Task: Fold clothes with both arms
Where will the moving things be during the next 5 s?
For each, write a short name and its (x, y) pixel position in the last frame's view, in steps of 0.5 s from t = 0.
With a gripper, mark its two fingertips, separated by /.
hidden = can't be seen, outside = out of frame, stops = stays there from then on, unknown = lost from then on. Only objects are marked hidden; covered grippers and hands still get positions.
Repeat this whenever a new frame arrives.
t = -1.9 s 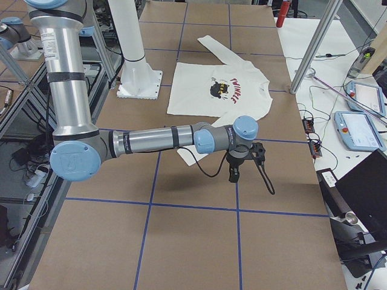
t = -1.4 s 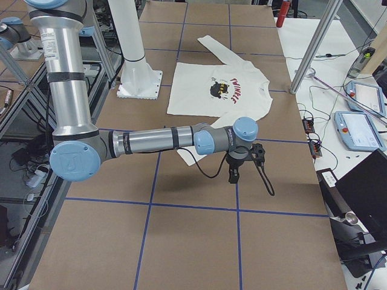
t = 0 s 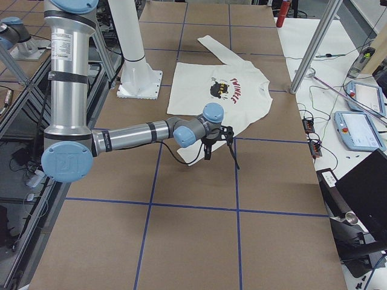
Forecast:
white long-sleeved shirt: (221, 94) (221, 94) (221, 94) (221, 94) (221, 94) (221, 94) (222, 93) (222, 91) (220, 87) stops
robot's left gripper: outside outside outside outside outside outside outside outside outside outside (222, 8)/(218, 11)
robot's right gripper: (208, 142)/(207, 158) (197, 146)/(194, 159) (192, 154)/(189, 168) (191, 158)/(187, 170) (190, 158)/(187, 168) (189, 161)/(189, 163) (195, 142)/(195, 142) (225, 91)/(224, 91) (232, 67)/(232, 67) (228, 60)/(227, 63) (232, 51)/(228, 62)

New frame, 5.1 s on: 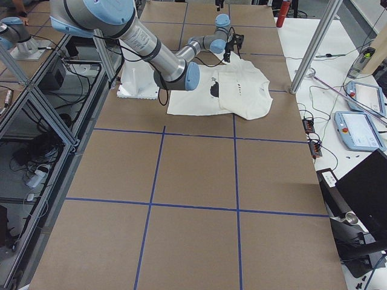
robot's left gripper: (221, 10)/(218, 13) (216, 22)/(215, 25) (211, 33)/(211, 36) (207, 37)/(207, 41) (206, 37)/(206, 40) (207, 36)/(208, 39) (207, 38)/(207, 40) (205, 39)/(205, 39) (210, 42)/(210, 42) (228, 58)/(228, 58) (232, 85)/(232, 85)
robot's right gripper: (233, 51)/(229, 62) (238, 64)/(234, 76) (238, 74)/(235, 87) (237, 76)/(234, 89) (237, 76)/(234, 88) (236, 77)/(233, 89) (236, 77)/(233, 90) (236, 77)/(233, 90) (237, 76)/(234, 89) (239, 91)/(237, 106) (240, 111)/(239, 127)

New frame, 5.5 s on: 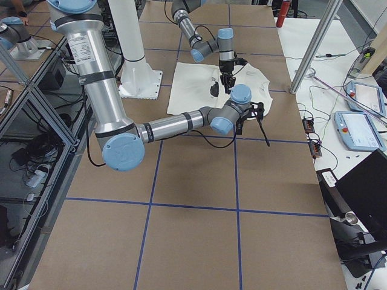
robot's left gripper: (227, 93)/(230, 94) (219, 74)/(225, 75) (209, 53)/(212, 53) (206, 51)/(208, 52) (206, 52)/(209, 53) (205, 53)/(208, 54) (205, 54)/(207, 55) (205, 54)/(207, 54) (201, 56)/(204, 57) (185, 60)/(188, 64) (180, 60)/(182, 65)
robot's right gripper: (240, 115)/(239, 131) (239, 107)/(237, 122) (215, 88)/(210, 102) (183, 93)/(176, 104) (172, 104)/(165, 114) (170, 106)/(163, 115) (171, 109)/(167, 115) (170, 111)/(168, 114) (169, 109)/(169, 109) (169, 103)/(169, 103) (169, 102)/(169, 103)

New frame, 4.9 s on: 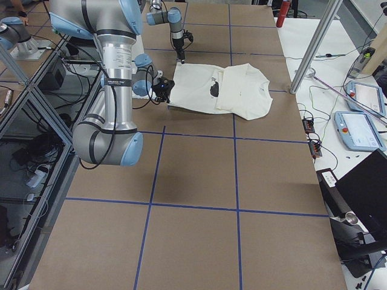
white long-sleeved shirt: (221, 89) (221, 89) (221, 89) (221, 89) (221, 88) (216, 88) (222, 90) (229, 92) (232, 92) stops
robot's left gripper: (180, 60)/(183, 64) (179, 61)/(181, 65) (177, 63)/(179, 66) (177, 65)/(177, 65) (176, 61)/(176, 61) (171, 51)/(171, 51) (198, 57)/(198, 57) (221, 57)/(221, 57) (233, 56)/(233, 56) (239, 61)/(239, 61) (240, 63)/(240, 63)
robot's right gripper: (169, 102)/(169, 103) (169, 103)/(169, 103) (169, 103)/(169, 103) (169, 103)/(169, 103) (168, 100)/(168, 100) (167, 88)/(166, 89) (197, 88)/(197, 88) (226, 102)/(226, 103) (239, 107)/(239, 107) (245, 109)/(245, 109) (247, 111)/(247, 112)

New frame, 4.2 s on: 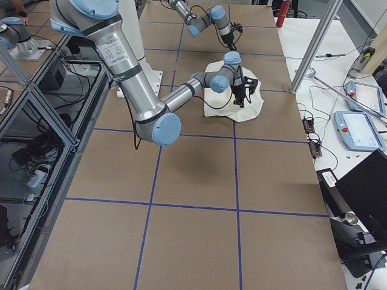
robot's left gripper: (236, 58)/(236, 58) (239, 63)/(239, 63) (240, 62)/(241, 63) (235, 60)/(236, 62) (223, 53)/(224, 54) (221, 52)/(222, 53) stops
robot's right gripper: (242, 107)/(242, 107) (246, 111)/(246, 111) (248, 109)/(247, 112) (245, 98)/(241, 110) (222, 98)/(215, 111) (213, 104)/(205, 115) (209, 106)/(202, 116) (208, 110)/(201, 119) (209, 110)/(203, 119) (210, 112)/(208, 115) (203, 112)/(202, 113)

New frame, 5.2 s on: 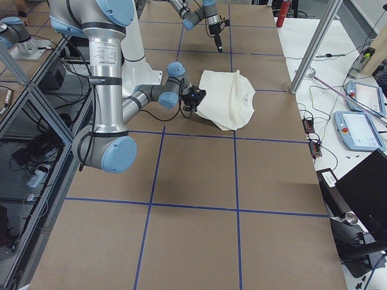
white long-sleeved shirt: (225, 99) (208, 104) (191, 108) (188, 109) (188, 109) (188, 109) (193, 106) (197, 102) (211, 95) (221, 90) (222, 89)
robot's left gripper: (220, 52)/(221, 53) (218, 53)/(220, 54) (209, 58)/(211, 58) (195, 69)/(199, 70) (189, 75)/(193, 78) (191, 77)/(194, 80) (193, 79)/(196, 80) (203, 76)/(203, 76) (229, 67)/(229, 68) (253, 71)/(253, 71) (244, 64)/(246, 65)
robot's right gripper: (193, 110)/(193, 110) (158, 99)/(158, 100) (164, 101)/(159, 108) (191, 99)/(184, 111) (197, 100)/(190, 113) (197, 102)/(191, 114) (198, 102)/(191, 114) (198, 102)/(191, 114) (199, 101)/(192, 113) (203, 94)/(196, 106) (205, 86)/(198, 97)

